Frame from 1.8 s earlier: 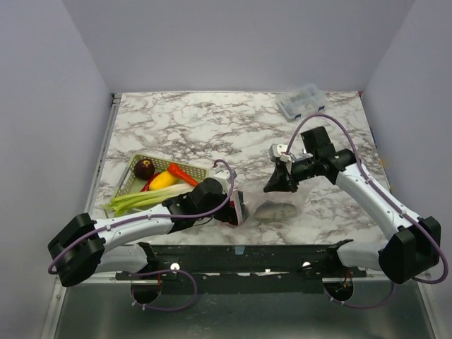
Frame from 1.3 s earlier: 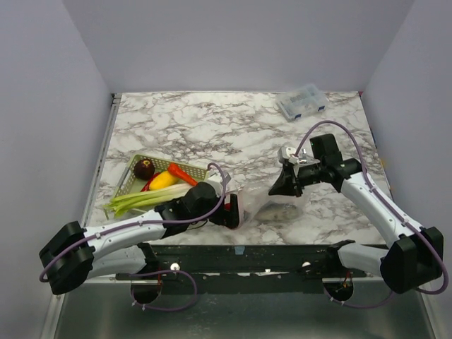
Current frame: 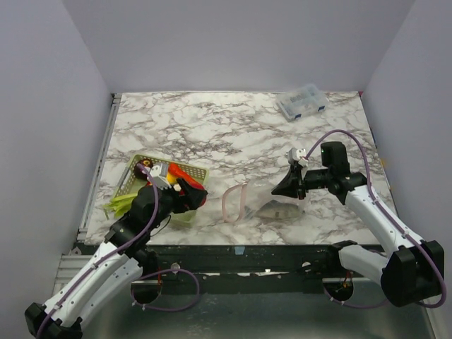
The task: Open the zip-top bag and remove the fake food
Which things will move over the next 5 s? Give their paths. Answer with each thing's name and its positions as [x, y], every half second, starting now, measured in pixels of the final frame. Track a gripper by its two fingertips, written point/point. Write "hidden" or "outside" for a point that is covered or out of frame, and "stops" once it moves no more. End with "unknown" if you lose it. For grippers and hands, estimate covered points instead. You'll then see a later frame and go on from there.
red fake tomato: [197, 196] [183, 201] [177, 205] [177, 208] stops
robot's left gripper: [189, 193]/[206, 191] [169, 198]/[189, 191] [167, 201]/[187, 193] [166, 202]/[189, 193] [180, 190]/[201, 189] [212, 199]/[222, 205] [229, 204]/[235, 207] [244, 212]/[251, 216] [246, 206]/[253, 210] stops
robot's right gripper: [272, 191]/[272, 191] [272, 192]/[272, 191] [272, 192]/[272, 191] [272, 193]/[272, 191] [272, 193]/[272, 192] [272, 193]/[272, 192] [272, 194]/[272, 192] [272, 196]/[272, 190] [282, 204]/[282, 179] [289, 200]/[289, 171] [294, 230]/[292, 205]

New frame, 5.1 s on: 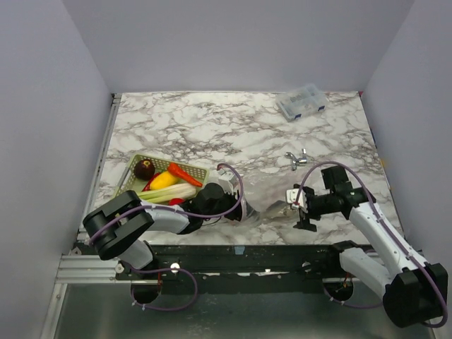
clear zip-top bag: [270, 200] [272, 200] [271, 200] [269, 199] [268, 198] [266, 197] [262, 195] [261, 196] [259, 198] stops
grey fake fish: [275, 210] [274, 209] [273, 208] [272, 208] [270, 208] [269, 208] [266, 204] [260, 201] [253, 198] [244, 196] [237, 195]
robot's left gripper: [248, 208]/[256, 211] [251, 212]/[260, 212] [254, 213]/[264, 209] [254, 213]/[263, 206] [257, 210]/[262, 205] [259, 207]/[259, 207] [253, 200]/[253, 200] [242, 194]/[242, 194] [238, 191]/[238, 191] [229, 193]/[229, 193] [224, 193]/[224, 193]
robot's right gripper: [293, 226]/[291, 201] [293, 217]/[291, 199] [291, 207]/[290, 202] [288, 207]/[288, 202] [286, 208]/[286, 204] [287, 218]/[286, 202] [286, 210]/[285, 187] [284, 189]/[287, 166] [280, 194]/[281, 182] [280, 195]/[281, 181] [281, 189]/[281, 186]

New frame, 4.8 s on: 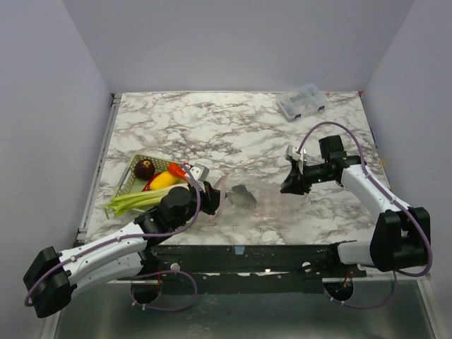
grey fake fish: [240, 196] [231, 193] [222, 192] [207, 190] [198, 185] [187, 178] [181, 178] [178, 184] [177, 184] [177, 185] [177, 188]
robot's left gripper: [226, 193]/[226, 193] [218, 192]/[218, 192] [209, 191]/[209, 191] [197, 190]/[197, 190] [186, 185]/[186, 185] [177, 177]/[177, 177] [174, 178]/[174, 178] [159, 182]/[161, 181] [149, 187]/[158, 183] [139, 187]/[155, 179] [136, 185]/[158, 177]

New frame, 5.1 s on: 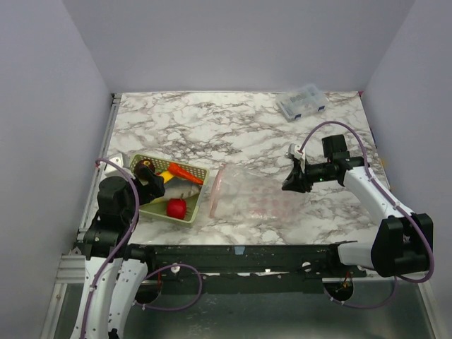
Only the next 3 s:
clear zip-top bag: [256, 196] [265, 186] [272, 168] [277, 161] stops
robot's left gripper: [140, 184]/[163, 177] [163, 178]/[184, 181] [168, 180]/[188, 184] [177, 183]/[193, 187] [165, 172]/[185, 182] [149, 165]/[174, 177] unknown
robot's right gripper: [282, 188]/[282, 185] [291, 176]/[292, 174] [297, 157]/[299, 155] [296, 152]/[310, 148] [317, 119]/[340, 110] [336, 103]/[364, 98] unknown

